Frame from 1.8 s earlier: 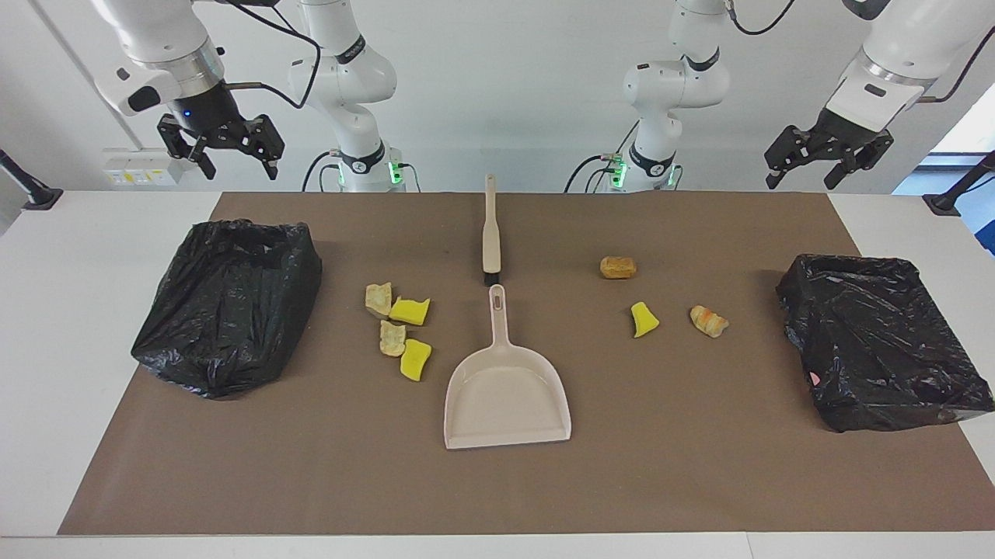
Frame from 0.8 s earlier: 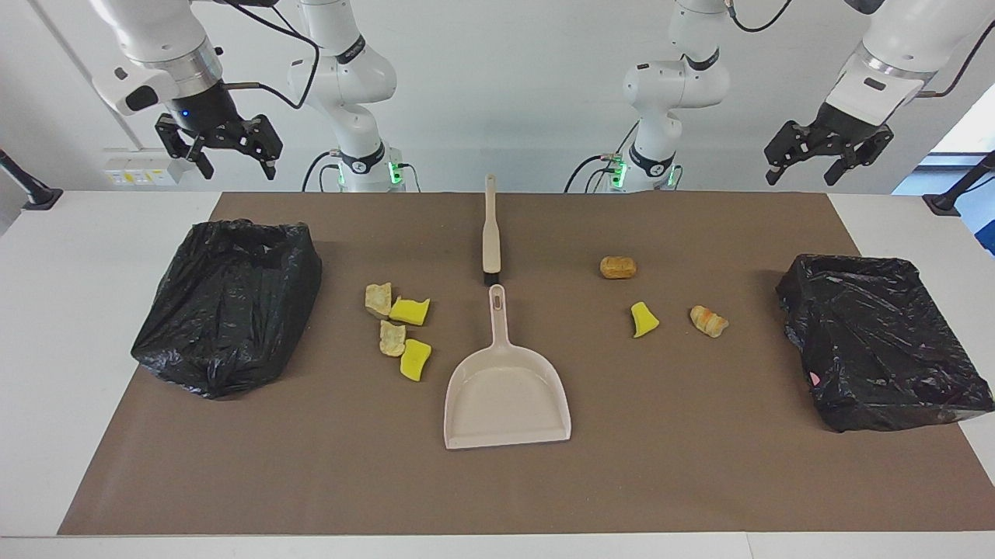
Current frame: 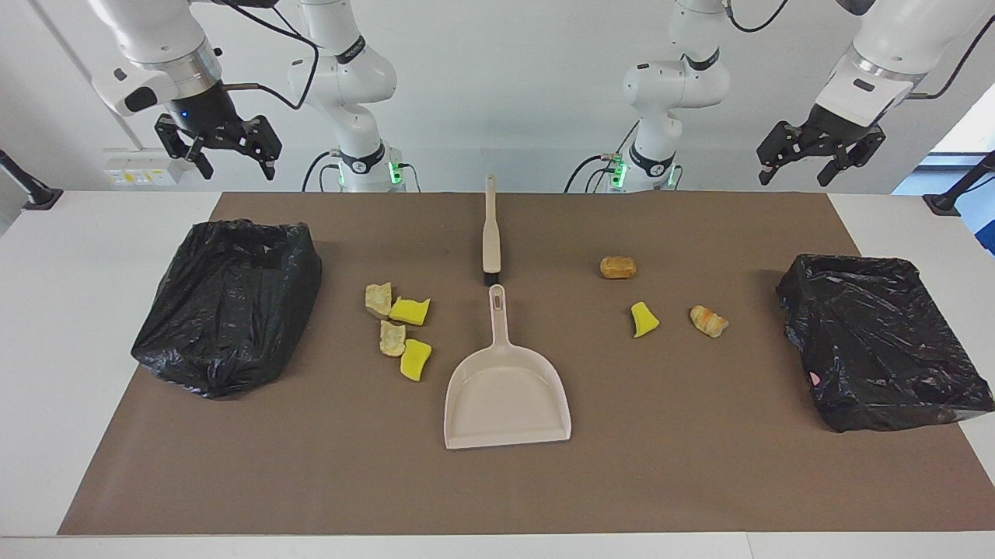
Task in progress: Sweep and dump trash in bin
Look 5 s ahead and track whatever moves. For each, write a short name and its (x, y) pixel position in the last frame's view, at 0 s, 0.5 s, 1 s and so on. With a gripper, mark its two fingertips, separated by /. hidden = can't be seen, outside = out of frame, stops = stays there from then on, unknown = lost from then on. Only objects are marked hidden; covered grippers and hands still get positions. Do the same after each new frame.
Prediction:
robot's left gripper: (767, 181)/(822, 181) (738, 179)/(792, 182) (666, 187)/(719, 192) (601, 198)/(649, 203) (571, 199)/(618, 204) (540, 197)/(585, 202) (515, 191)/(556, 195) (491, 189)/(529, 192) (480, 193)/(517, 196) (477, 199)/(512, 202) (479, 197)/(504, 200)
robot's right gripper: (212, 175)/(269, 176) (212, 173)/(268, 175) (212, 174)/(268, 175) (217, 175)/(272, 176) (244, 232)/(298, 235) (292, 303)/(341, 305) (365, 317)/(412, 321) (414, 313)/(458, 316) (444, 304)/(488, 307) (468, 305)/(512, 305) (477, 311)/(516, 310)

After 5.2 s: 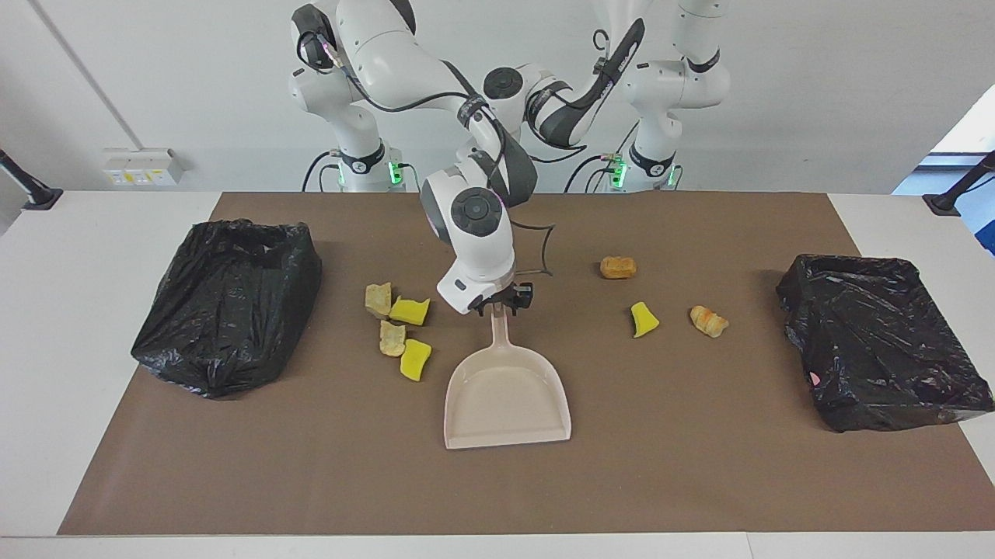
beige dustpan: (507, 388) (493, 388) (462, 382) (422, 366) (409, 322) (442, 301) (454, 292) (473, 288) (496, 292) (519, 291) (526, 293)
beige hand brush: hidden hidden (493, 237) (500, 239) (555, 259) (646, 288) (720, 300) (755, 311) (719, 313) (662, 307) (625, 299)
small striped croissant: (709, 321) (709, 321) (709, 321) (709, 321) (709, 321) (709, 321) (709, 321) (709, 321) (687, 318) (640, 307) (605, 298)
yellow sponge piece: (644, 320) (644, 320) (644, 320) (644, 320) (644, 320) hidden (644, 320) (644, 320) (644, 320) (616, 312) (582, 300)
robot's left gripper: (479, 197)/(503, 200) (480, 196)/(500, 198) (483, 196)/(495, 197) (494, 195)/(504, 196) (544, 209)/(556, 209) (633, 234)/(645, 233) (704, 246)/(715, 244) (727, 258)/(739, 255) (700, 258)/(712, 256) (646, 253)/(657, 253) (618, 246)/(630, 247)
robot's right gripper: (483, 312)/(513, 312) (483, 315)/(498, 315) (465, 314)/(480, 315) (405, 282)/(421, 280) (354, 253)/(368, 244) (365, 263)/(373, 251) (388, 261)/(394, 248) (394, 268)/(399, 255) (427, 279)/(431, 267) (453, 275)/(456, 263) (460, 276)/(464, 264)

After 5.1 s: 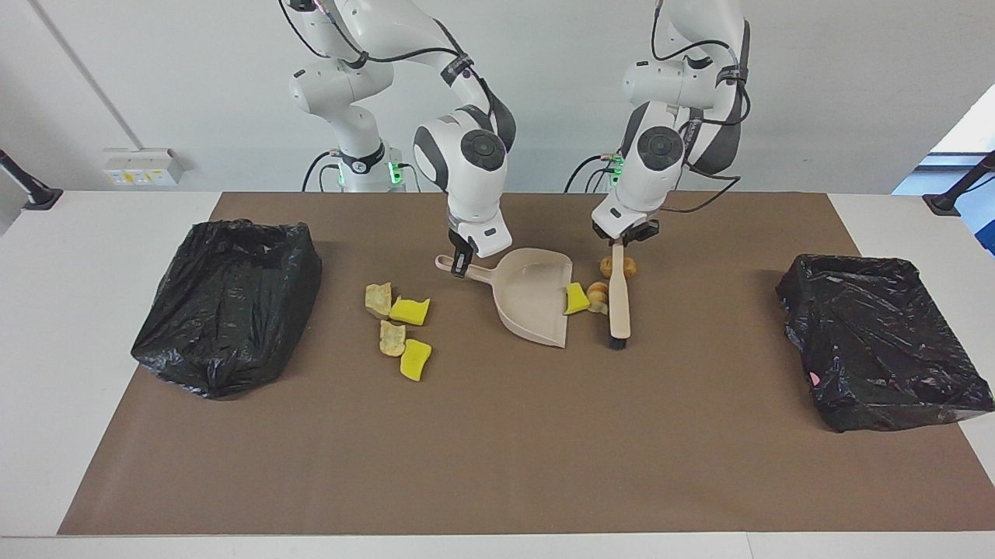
beige hand brush: (619, 298) (578, 285) (572, 278) (596, 266) (640, 254) (659, 252) (650, 263) (625, 274) (603, 278) (586, 284) (587, 281)
brown bread roll: (619, 267) (619, 267) (619, 267) (619, 267) (619, 267) (619, 267) (612, 268) (595, 271) (574, 273) (549, 275) (542, 279)
small striped croissant: (600, 297) (548, 280) (538, 275) (538, 275) (538, 275) (538, 275) (538, 275) (538, 275) (534, 275) (525, 275) (518, 278)
yellow sponge piece: (577, 298) (512, 286) (522, 297) (522, 298) (522, 298) (522, 298) (522, 298) (522, 298) (522, 298) (521, 298) (514, 301)
robot's left gripper: (611, 244)/(622, 245) (572, 232)/(583, 234) (559, 227)/(569, 229) (590, 205)/(601, 206) (623, 202)/(634, 200) (629, 202)/(638, 198) (614, 221)/(623, 218) (597, 228)/(607, 227) (584, 227)/(594, 226) (563, 231)/(573, 231) (562, 232)/(572, 233)

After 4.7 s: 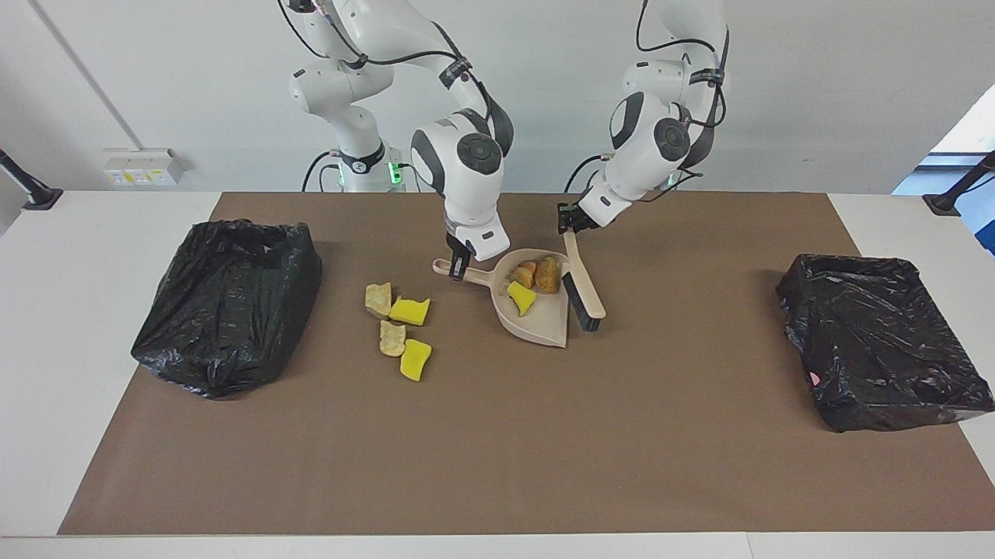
beige dustpan: (527, 295) (516, 301) (489, 303) (428, 304) (330, 301) (223, 284) (171, 260) (149, 246) (137, 245) (128, 250) (130, 255)
beige hand brush: (583, 286) (590, 278) (582, 259) (561, 233) (553, 222) (550, 218) stops
brown bread roll: (547, 275) (538, 282) (517, 285) (465, 289) (375, 288) (269, 271) (235, 259) (242, 254) stops
small striped croissant: (524, 275) (514, 281) (491, 281) (438, 280) (349, 277) (244, 260) (204, 243) (208, 242) (220, 248) stops
yellow sponge piece: (521, 298) (510, 303) (482, 304) (418, 304) (321, 300) (215, 282) (174, 263) (167, 256) (166, 259) (166, 265) (194, 293)
robot's left gripper: (560, 232)/(570, 233) (565, 230)/(575, 231) (568, 207)/(579, 208) (543, 184)/(553, 183) (541, 173)/(551, 172) (536, 172)/(545, 172) (537, 174)/(547, 174) (532, 176)/(549, 177) (532, 197)/(569, 201) (589, 240)/(632, 242) (674, 230)/(725, 231)
robot's right gripper: (458, 279)/(461, 268) (457, 280)/(460, 268) (419, 278)/(425, 266) (349, 264)/(359, 252) (246, 259)/(259, 247) (125, 235)/(140, 224) (67, 206)/(80, 193) (53, 206)/(63, 192) (33, 210)/(39, 195) (31, 218)/(34, 201) (42, 214)/(47, 199)

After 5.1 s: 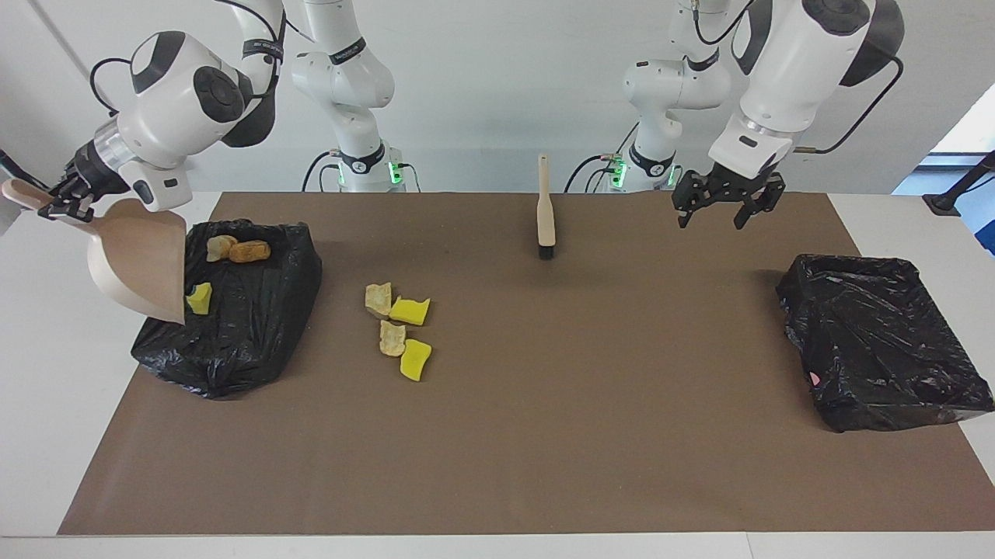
beige dustpan: (131, 256) (146, 235) (230, 225) (346, 252) (444, 293) (507, 339) (561, 371) (574, 375) stops
robot's left gripper: (685, 224)/(736, 225) (737, 189)/(792, 191) (752, 185)/(807, 186) (750, 185)/(806, 186) (750, 185)/(806, 186) (751, 185)/(806, 186) (750, 185)/(806, 186) (748, 184)/(804, 186) (747, 184)/(803, 186) (748, 184)/(803, 186) (727, 188)/(784, 192)
robot's right gripper: (45, 214)/(51, 198) (49, 167)/(60, 155) (141, 147)/(156, 139) (285, 177)/(300, 172) (402, 216)/(417, 212) (496, 264)/(512, 264) (548, 295)/(563, 295) (560, 301)/(575, 301) (540, 285)/(583, 284) (493, 228)/(539, 228) (506, 167)/(547, 166)

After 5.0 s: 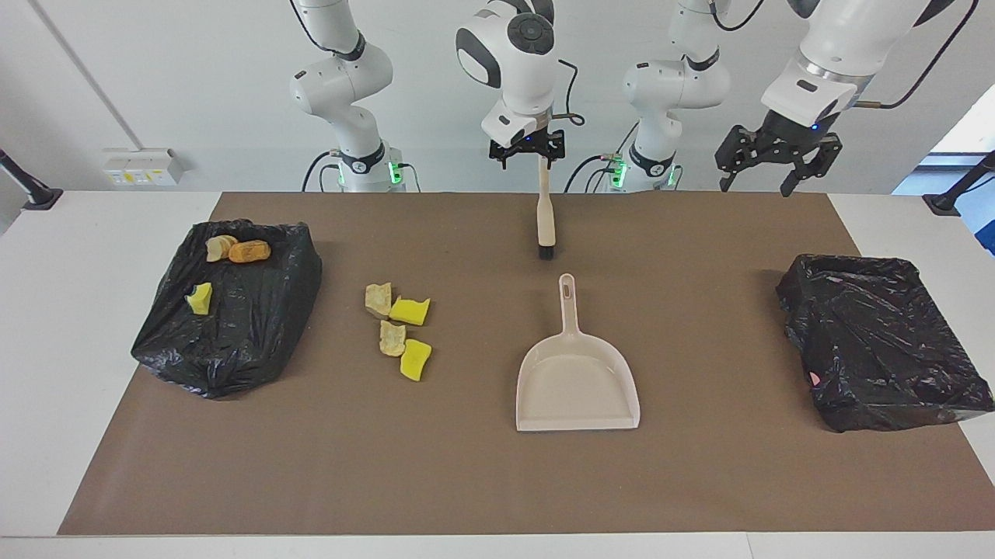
beige dustpan: (577, 376) (577, 376) (577, 376) (577, 376) (577, 376) (577, 376) (577, 376) (566, 378) (555, 373) (535, 336) (535, 315)
beige hand brush: (546, 213) (546, 213) (546, 213) (546, 213) (531, 209) (483, 201) (409, 231) (365, 267) (371, 286) (401, 281) (391, 289)
yellow sponge piece: (409, 311) (409, 311) (409, 311) (409, 311) (409, 311) (409, 311) (409, 311) (409, 311) (413, 309) (443, 313) (461, 318)
yellow sponge piece: (415, 359) (415, 359) (415, 359) (415, 359) (415, 359) (415, 359) (415, 359) (415, 359) (415, 359) (412, 366) (403, 377)
pale beige chunk: (378, 298) (378, 298) (378, 298) (378, 298) (378, 298) (378, 298) (378, 298) (378, 298) (384, 294) (414, 292) (432, 295)
robot's left gripper: (726, 188)/(783, 192) (645, 233)/(698, 239) (591, 262)/(639, 269) (564, 284)/(609, 291) (557, 300)/(601, 306) (551, 302)/(594, 308) (543, 296)/(580, 303) (570, 303)/(585, 305) (590, 301)/(603, 308) (606, 297)/(613, 308) (609, 287)/(613, 299)
robot's right gripper: (506, 166)/(547, 166) (518, 170)/(555, 171) (527, 177)/(562, 179) (532, 177)/(553, 178) (533, 177)/(543, 178) (486, 155)/(497, 156) (407, 182)/(419, 183) (352, 218)/(363, 219) (361, 234)/(372, 234) (390, 234)/(401, 233) (391, 237)/(403, 237)

